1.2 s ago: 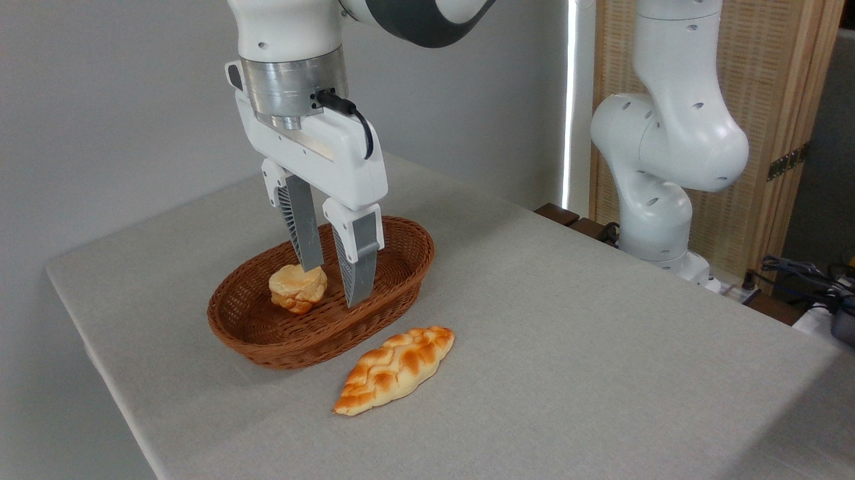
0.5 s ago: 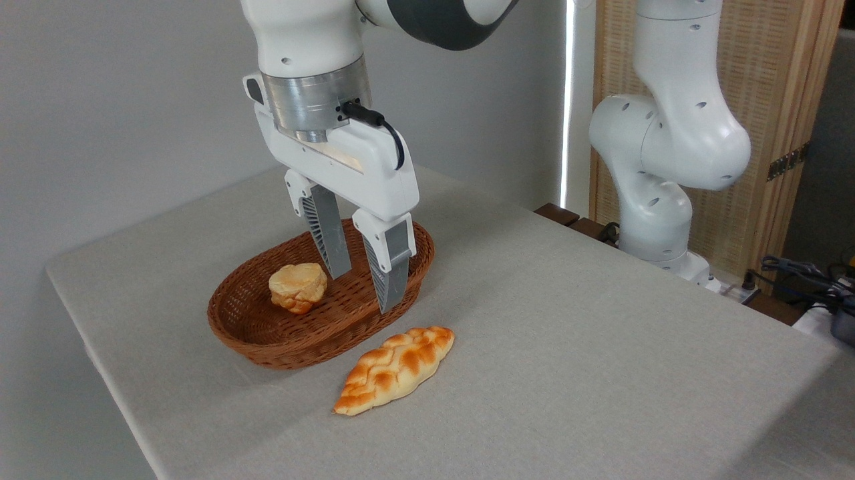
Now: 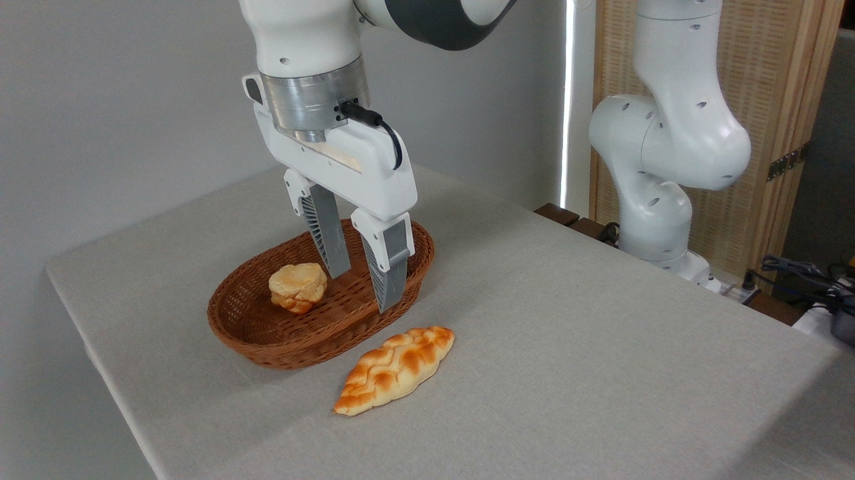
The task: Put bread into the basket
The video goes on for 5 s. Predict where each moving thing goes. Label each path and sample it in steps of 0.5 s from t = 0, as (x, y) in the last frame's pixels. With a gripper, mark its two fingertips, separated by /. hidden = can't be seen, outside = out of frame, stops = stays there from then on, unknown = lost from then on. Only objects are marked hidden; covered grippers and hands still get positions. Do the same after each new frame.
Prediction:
long braided bread: (394, 369) (394, 369) (394, 369) (391, 366) (387, 363) (388, 364) (390, 368) (391, 369) (391, 369) (375, 363) (342, 319)
white gripper with gray fingers: (339, 275)/(386, 311) (362, 307)/(405, 346) (379, 338)/(419, 380) (373, 352)/(411, 393) (366, 359)/(403, 399) (368, 362)/(400, 397) (374, 370)/(392, 390) (376, 373)/(388, 386) (374, 372)/(386, 385) (361, 359)/(374, 372) (329, 312)/(342, 327)

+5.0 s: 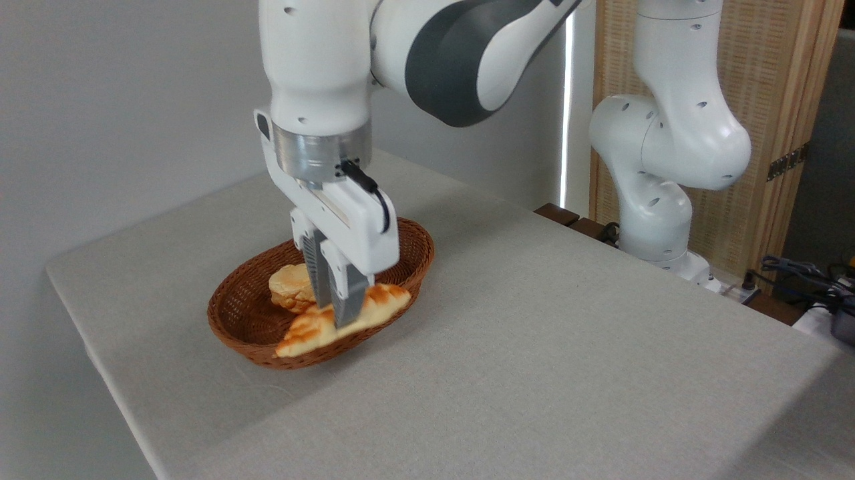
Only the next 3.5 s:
long braided bread: (342, 319) (332, 308) (322, 297) (323, 313) stops
white gripper with gray fingers: (329, 312)/(342, 327) (313, 287)/(325, 301) (297, 261)/(309, 276) (263, 226)/(293, 263) (276, 251)/(316, 290) (295, 275)/(339, 313) stops

